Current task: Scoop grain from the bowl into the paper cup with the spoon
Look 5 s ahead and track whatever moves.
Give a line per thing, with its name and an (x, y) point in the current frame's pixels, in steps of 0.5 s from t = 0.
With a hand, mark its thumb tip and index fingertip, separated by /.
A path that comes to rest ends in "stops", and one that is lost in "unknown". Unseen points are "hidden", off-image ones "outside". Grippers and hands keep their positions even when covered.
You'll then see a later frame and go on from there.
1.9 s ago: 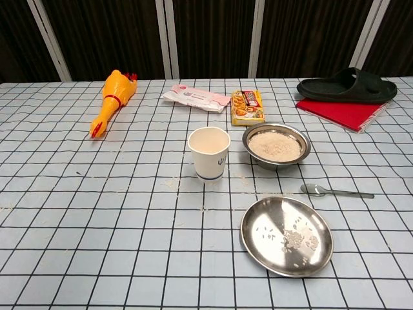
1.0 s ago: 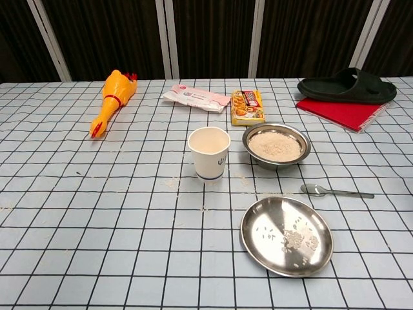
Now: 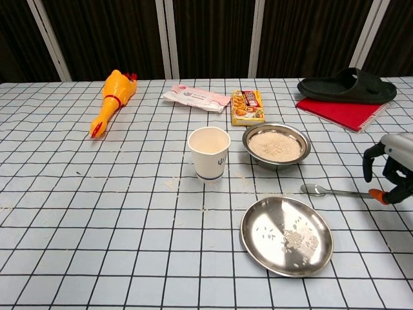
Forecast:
clear plastic spoon: (334, 192) (334, 192) (334, 192) (334, 192) (334, 191) (336, 185) (338, 125) (324, 124) (315, 126) (307, 131) (301, 119)
silver robot hand: (370, 192)/(368, 181) (362, 195)/(362, 185) (363, 198)/(363, 189) (365, 199)/(365, 192) (365, 199)/(366, 193) (367, 192)/(368, 185) (372, 129)/(372, 122) (356, 120)/(353, 113) (344, 117)/(339, 110) (331, 121)/(327, 115) (323, 111)/(318, 105)

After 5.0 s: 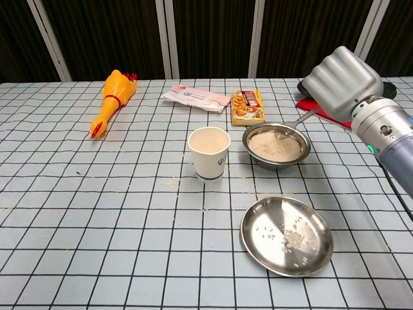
clear plastic spoon: (301, 119) (303, 132) (298, 139) (297, 142) (299, 142) (301, 140) (298, 138) (291, 132) (275, 112) (255, 121) (241, 134)
silver robot hand: (323, 111)/(318, 105) (323, 123)/(319, 117) (321, 133)/(319, 127) (325, 138)/(323, 132) (330, 143)/(330, 136) (333, 140)/(333, 134) (331, 139)/(332, 133) (325, 133)/(326, 127) (311, 111)/(312, 105) (291, 119)/(292, 113) (276, 132)/(276, 125)

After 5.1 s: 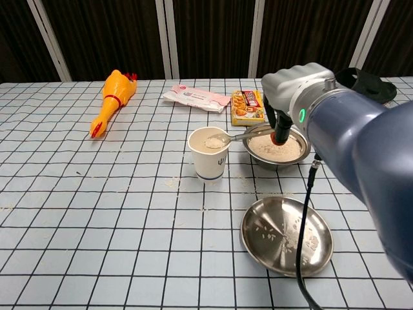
clear plastic spoon: (239, 137) (226, 139) (220, 134) (217, 132) (217, 133) (215, 132) (212, 123) (210, 114) (216, 106) (264, 145) (290, 196)
silver robot hand: (273, 134)/(273, 127) (256, 133)/(255, 126) (249, 124)/(246, 118) (246, 119)/(241, 113) (245, 119)/(240, 113) (242, 117)/(237, 111) (241, 107)/(236, 101) (241, 97)/(236, 90) (249, 89)/(245, 82) (298, 131)/(296, 124) (326, 182)/(323, 175)

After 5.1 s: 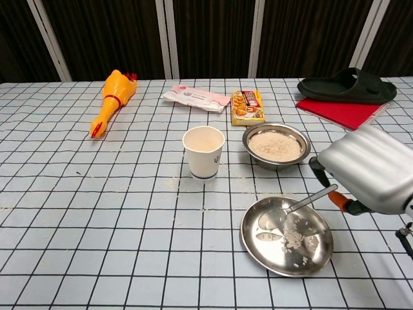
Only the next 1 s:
clear plastic spoon: (294, 207) (307, 223) (305, 225)
silver robot hand: (330, 193)/(327, 186) (343, 200)/(327, 182) (388, 170)/(393, 156)

